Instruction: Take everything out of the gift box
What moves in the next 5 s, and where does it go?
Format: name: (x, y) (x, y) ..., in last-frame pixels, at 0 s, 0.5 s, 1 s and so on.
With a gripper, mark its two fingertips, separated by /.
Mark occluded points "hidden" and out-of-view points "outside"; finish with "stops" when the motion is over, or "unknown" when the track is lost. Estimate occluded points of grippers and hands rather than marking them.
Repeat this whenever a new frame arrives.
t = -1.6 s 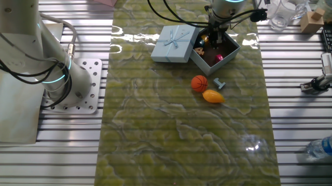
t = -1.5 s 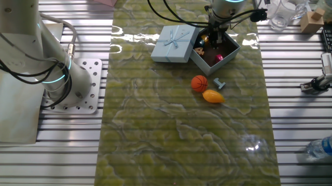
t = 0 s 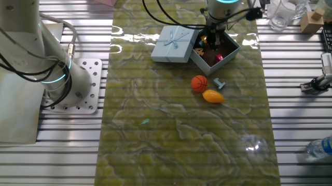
gripper: (209, 40)/(211, 49) (209, 41)/(212, 49) (210, 43)/(214, 51) (211, 46)/(214, 51) (211, 45)/(214, 51) (211, 44)/(214, 52) (212, 47)/(213, 51) (216, 50)/(218, 54) (215, 50)/(218, 55) (214, 51)/(219, 58) (214, 50)/(219, 58)

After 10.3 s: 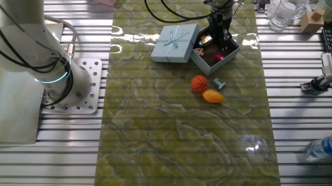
gripper: (215, 45)/(219, 52) (215, 49)/(220, 55) (215, 50)/(220, 56) (216, 50)/(221, 57) (216, 46)/(220, 53) (214, 42)/(217, 49) (214, 46)/(216, 50) (215, 48)/(216, 52) (216, 47)/(215, 54) (216, 52)/(214, 59) (215, 52)/(214, 60)

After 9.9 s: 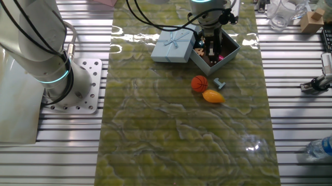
gripper: (217, 55)/(216, 62) (217, 54)/(216, 60) (217, 53)/(216, 62) (216, 51)/(215, 60) (220, 55)/(219, 64) (217, 52)/(216, 61) (217, 51)/(216, 56) (216, 52)/(216, 56) (212, 49)/(212, 54) (213, 50)/(213, 55) (214, 53)/(214, 53)

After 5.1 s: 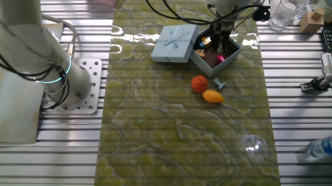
gripper: (214, 53)/(214, 53) (213, 53)/(213, 53) (212, 53)/(212, 53) (212, 53)/(212, 53) (213, 53)/(213, 53) (217, 50)/(217, 50) (219, 47)/(220, 51) (217, 49)/(217, 54) (219, 47)/(219, 53) (215, 50)/(215, 54) (215, 50)/(215, 55)

